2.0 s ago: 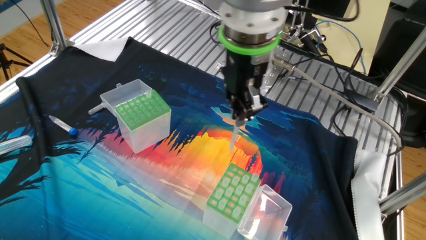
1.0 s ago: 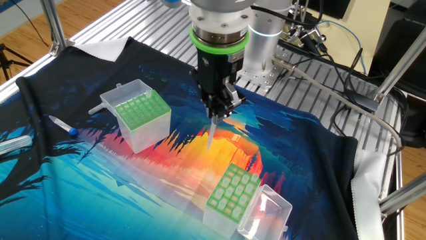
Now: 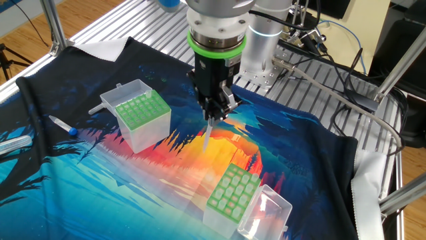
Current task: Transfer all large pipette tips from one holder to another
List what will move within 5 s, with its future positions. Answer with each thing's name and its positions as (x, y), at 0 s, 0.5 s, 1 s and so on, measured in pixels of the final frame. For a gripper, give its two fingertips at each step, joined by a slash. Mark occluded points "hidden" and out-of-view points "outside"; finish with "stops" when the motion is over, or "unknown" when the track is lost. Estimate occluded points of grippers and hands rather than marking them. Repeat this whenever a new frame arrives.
large translucent pipette tip: (208, 137) (207, 136) (207, 134) (206, 129) (190, 105) (179, 91) (170, 86) (161, 81) (157, 80) stops
gripper: (212, 120)/(209, 117) (211, 120)/(209, 116) (211, 119)/(208, 116) (209, 111)/(205, 108) (192, 85)/(189, 82) (180, 70)/(176, 69) (166, 65)/(163, 63) (159, 62)/(155, 61) stops

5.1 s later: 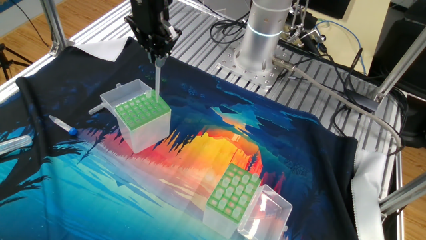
gripper: (157, 62)/(154, 60) (157, 62)/(155, 60) (154, 56)/(152, 55) (155, 57)/(153, 55) (155, 60)/(152, 58) (155, 63)/(152, 61) (154, 64)/(151, 62) (154, 66)/(151, 65) (154, 70)/(151, 69) stops

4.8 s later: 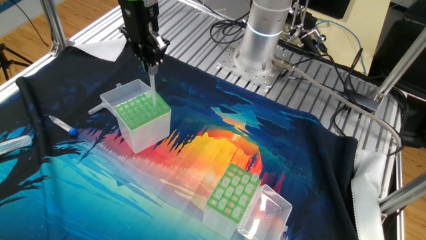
large translucent pipette tip: (153, 88) (154, 88) (155, 101) (157, 117) stops
gripper: (151, 71)/(148, 69) (151, 70)/(149, 69) (153, 71)/(148, 67) (166, 65)/(166, 65) (190, 57)/(190, 57) (195, 55)/(195, 55) (195, 55)/(195, 55) (195, 55)/(195, 55) (200, 61)/(200, 61) (205, 86)/(205, 86) (198, 100)/(198, 100)

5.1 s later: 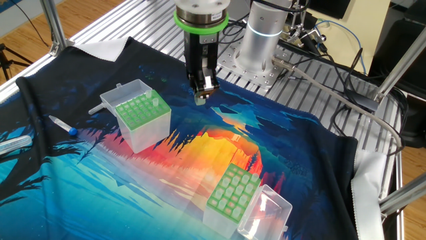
gripper: (198, 100)/(198, 100) (198, 100)/(198, 100) (198, 100)/(198, 100) (199, 100)/(199, 100) (212, 118)/(212, 118) (228, 141)/(228, 141) (230, 152)/(230, 152) (230, 152)/(230, 152) (230, 152)/(230, 152) (230, 152)/(230, 152) (233, 155)/(233, 155)

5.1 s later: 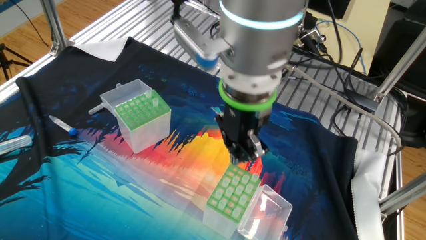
gripper: (234, 156)/(234, 156) (240, 169)/(240, 169) (247, 183)/(247, 183) (245, 191)/(245, 190) (246, 201)/(242, 193) (242, 211)/(238, 203) stops

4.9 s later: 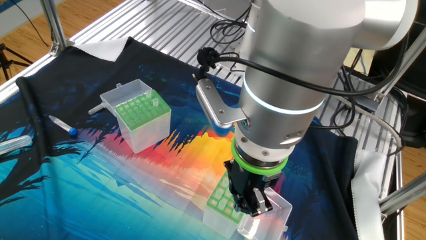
gripper: (240, 209)/(239, 205) (240, 207)/(240, 207) (240, 207)/(240, 207) (241, 207)/(240, 206) (241, 220)/(236, 212) (241, 221)/(233, 210) (244, 220)/(232, 206) (242, 215)/(236, 208) stops

